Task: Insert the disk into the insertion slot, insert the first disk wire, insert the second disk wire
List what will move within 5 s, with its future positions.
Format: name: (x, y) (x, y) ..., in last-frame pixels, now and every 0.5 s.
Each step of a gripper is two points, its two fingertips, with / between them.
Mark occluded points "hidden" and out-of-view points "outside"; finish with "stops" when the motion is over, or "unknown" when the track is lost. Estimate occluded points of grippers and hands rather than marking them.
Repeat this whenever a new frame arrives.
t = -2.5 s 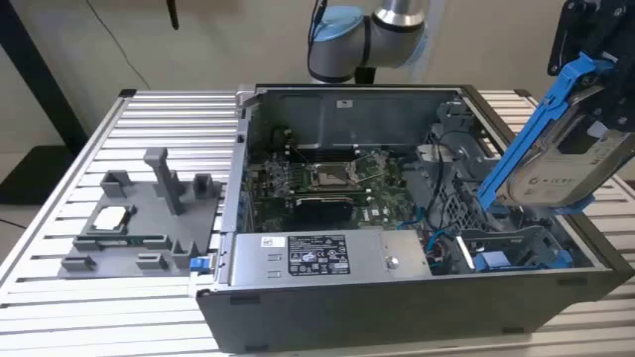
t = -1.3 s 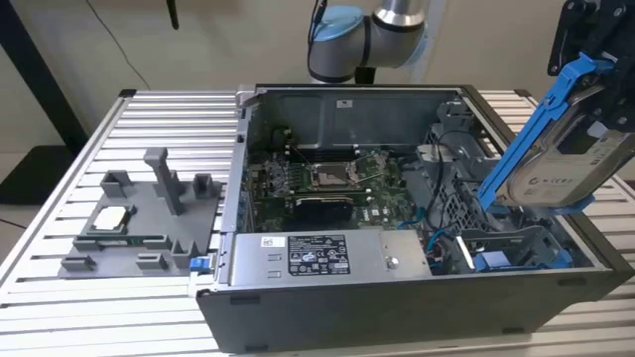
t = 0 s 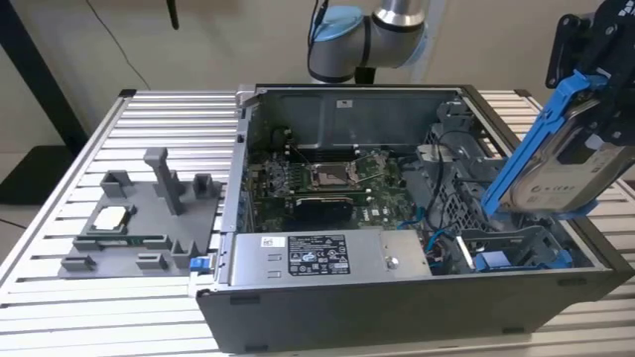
hard disk in blue caddy: (571, 153) (570, 157) (567, 162) (566, 165) (564, 168) (561, 172) (557, 177) (554, 181) (550, 186) (547, 191) (543, 195)
gripper: (554, 142)/(571, 158) (552, 145)/(568, 162) (549, 150)/(564, 166) (546, 154)/(561, 170) (546, 155)/(561, 171) (543, 158)/(558, 174) (539, 163)/(553, 180) (535, 170)/(549, 186) (532, 174)/(545, 191) (529, 178)/(542, 195) (527, 182)/(539, 199)

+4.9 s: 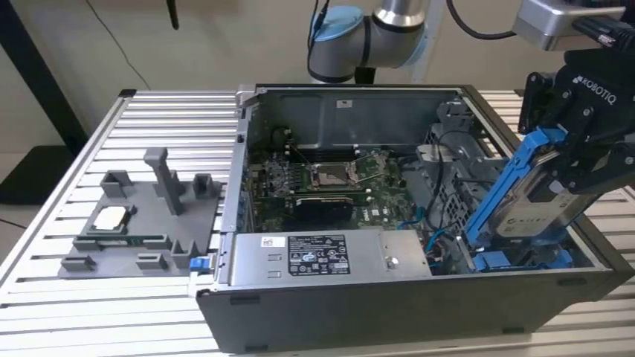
hard disk in blue caddy: (544, 194) (541, 198) (538, 203) (535, 207) (533, 211) (529, 216) (526, 220) (523, 225) (520, 229) (515, 235) (511, 240)
gripper: (527, 182)/(540, 198) (525, 186)/(537, 202) (524, 189)/(537, 205) (522, 193)/(534, 209) (518, 198)/(529, 214) (514, 202)/(526, 219) (514, 202)/(526, 219) (513, 200)/(527, 221) (511, 197)/(530, 223) stops

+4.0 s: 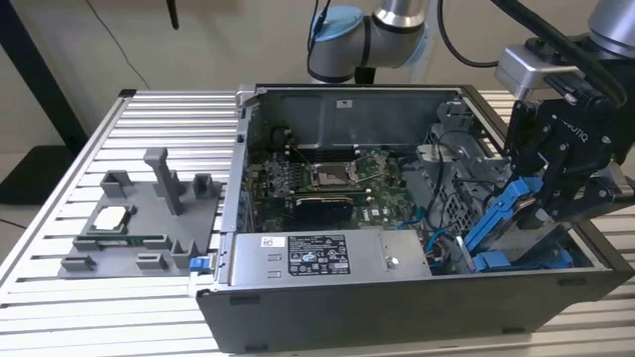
hard disk in blue caddy: (520, 229) (515, 235) (511, 240) (506, 246) (502, 252) stops
gripper: (511, 197)/(530, 223) (511, 197)/(530, 223) (510, 194)/(532, 226) (507, 189)/(529, 221) (504, 185)/(525, 216) (504, 185)/(525, 216) (506, 181)/(527, 213) (508, 178)/(529, 210) (507, 177)/(529, 209) (506, 174)/(527, 206) (504, 171)/(524, 202)

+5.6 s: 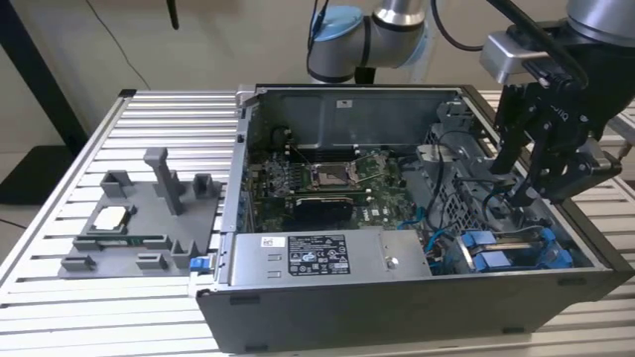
gripper: (502, 172)/(522, 201) (499, 171)/(519, 200) (499, 175)/(516, 199) (500, 177)/(512, 195) (502, 182)/(507, 190) (503, 183)/(506, 189) (503, 183)/(506, 189) (503, 183)/(506, 189) (504, 184)/(507, 190) (507, 189)/(511, 194) (510, 193)/(514, 199)

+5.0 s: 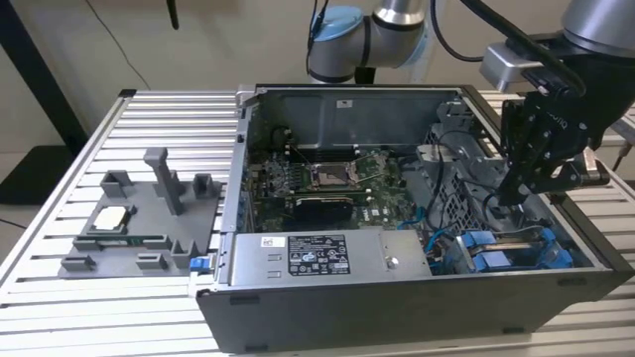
gripper: (510, 193)/(514, 199) (510, 194)/(514, 199) (509, 194)/(513, 200) (509, 195)/(513, 201) (510, 196)/(514, 201) (512, 197)/(516, 203) (514, 199)/(519, 205) (517, 201)/(521, 207) stops

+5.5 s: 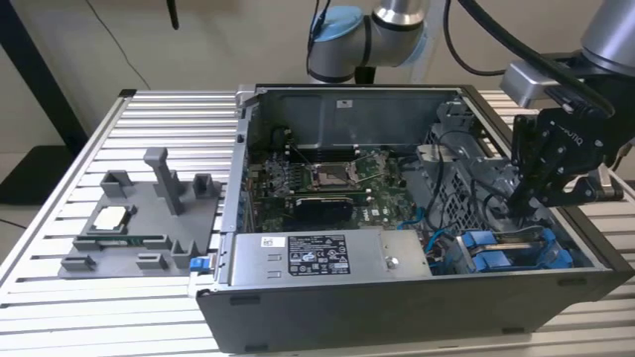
black disk cable with connector: (493, 191) (493, 191) (493, 192) (493, 192) (497, 191) (499, 190) (500, 190) (501, 190) (503, 190) stops
gripper: (519, 206)/(524, 211) (519, 207)/(523, 213) (518, 207)/(523, 213) (519, 208)/(523, 214) (524, 210)/(528, 216) (526, 212)/(530, 218) (526, 213)/(531, 219) (526, 214)/(530, 220) (527, 215)/(531, 220) stops

